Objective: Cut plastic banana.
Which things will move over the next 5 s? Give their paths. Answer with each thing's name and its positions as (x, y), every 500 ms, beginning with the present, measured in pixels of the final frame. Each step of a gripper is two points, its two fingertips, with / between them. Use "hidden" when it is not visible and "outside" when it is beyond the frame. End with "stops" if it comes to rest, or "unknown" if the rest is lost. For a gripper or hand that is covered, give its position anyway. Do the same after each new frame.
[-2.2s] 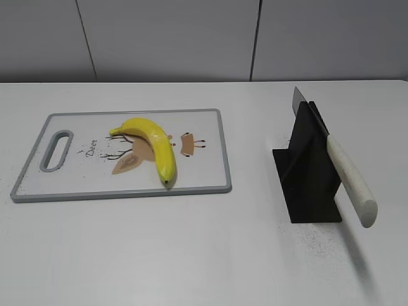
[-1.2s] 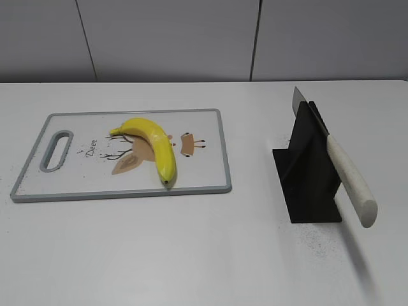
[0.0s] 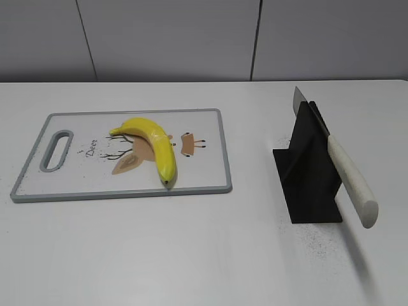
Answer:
white-handled knife: (333, 150) (333, 150) (333, 150) (333, 150) (333, 150) (350, 107) (332, 64) (269, 50) (200, 63) (169, 84) (169, 99)
robot's left gripper: outside outside outside outside outside outside outside outside outside (76, 27)/(80, 55) (111, 80)/(111, 101)
robot's right gripper: outside outside (348, 176)/(385, 176) (321, 196)/(366, 197) (335, 201)/(350, 202) (350, 174)/(366, 176) (367, 114)/(380, 109) (330, 83)/(333, 74) (273, 71)/(271, 62) (230, 99)/(228, 91) (230, 105)/(229, 97)

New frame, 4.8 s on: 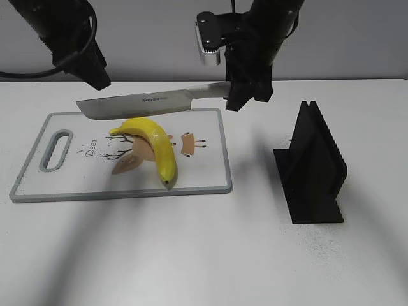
white-handled knife: (167, 100) (171, 98) (170, 98) (175, 115) (178, 121) (175, 101) (172, 84) (169, 85) (175, 95) (197, 78) (231, 48)
robot's left gripper: (104, 64)/(106, 88) (114, 90)/(115, 111) (117, 109)/(117, 111) (122, 122)/(122, 122) (131, 135)/(131, 135) (119, 104)/(119, 104) (117, 90)/(117, 93) (111, 49)/(128, 71) outside/(85, 1) outside outside
robot's right gripper: (230, 107)/(228, 99) (231, 105)/(230, 97) (229, 103)/(227, 95) (227, 112)/(226, 104) (230, 139)/(229, 132) (226, 108)/(225, 101) (227, 97)/(225, 90) (226, 93)/(225, 85) (222, 99)/(222, 92) (225, 95)/(230, 91) (245, 64)/(255, 61)

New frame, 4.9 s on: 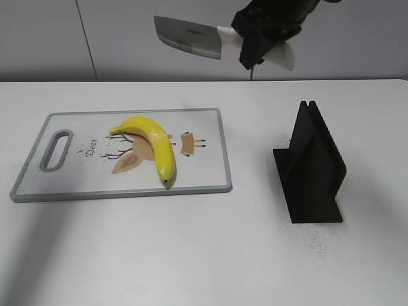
white-handled knife: (223, 43) (273, 73) (321, 117) (340, 125) (362, 117) (360, 121) (352, 125) (342, 125) (348, 118) (345, 130) (340, 141)
robot's right gripper: (239, 64)/(248, 61) (286, 96)/(297, 93) (332, 149)/(346, 146) (360, 179)/(375, 178) (379, 171)/(395, 172) (362, 163)/(377, 164) (356, 161)/(371, 163) (344, 172)/(358, 172) (346, 170)/(361, 170) (348, 170)/(363, 171) (340, 186)/(355, 187)

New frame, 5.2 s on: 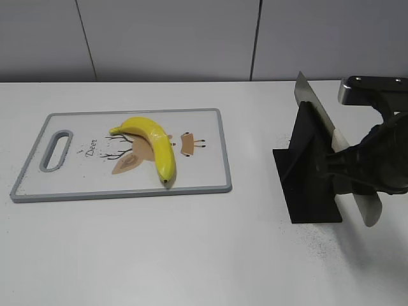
robot's right gripper: (339, 186)/(354, 187) (320, 175)/(363, 176) (335, 90)/(380, 77) outside outside outside stops

